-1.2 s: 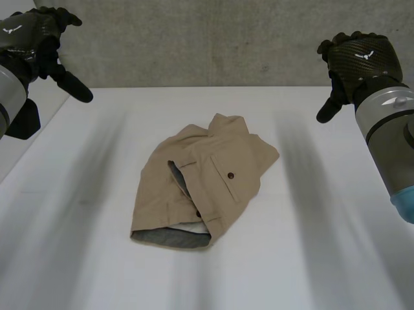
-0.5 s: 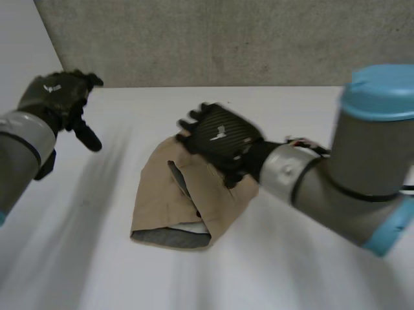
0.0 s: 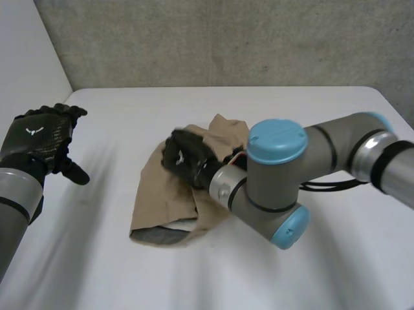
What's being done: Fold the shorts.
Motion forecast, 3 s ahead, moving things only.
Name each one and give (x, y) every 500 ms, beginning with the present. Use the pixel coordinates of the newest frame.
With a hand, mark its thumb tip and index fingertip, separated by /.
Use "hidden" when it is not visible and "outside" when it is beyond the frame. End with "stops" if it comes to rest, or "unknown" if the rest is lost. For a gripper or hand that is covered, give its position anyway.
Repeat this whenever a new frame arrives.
tan shorts: (200, 178) (245, 155) (270, 181) (272, 191) (272, 188) (272, 182) (272, 178)
left robot hand: (85, 180)/(85, 112) (91, 183)/(91, 116) (122, 190)/(128, 128) (139, 192)/(147, 132) (152, 188)/(161, 136) (170, 181)/(180, 141) (185, 176)/(195, 145)
right robot hand: (180, 177)/(166, 163) (336, 154)/(326, 132) (330, 184)/(320, 137) (287, 246)/(273, 195) (282, 254)/(270, 219) (296, 221)/(285, 196) (307, 194)/(297, 178)

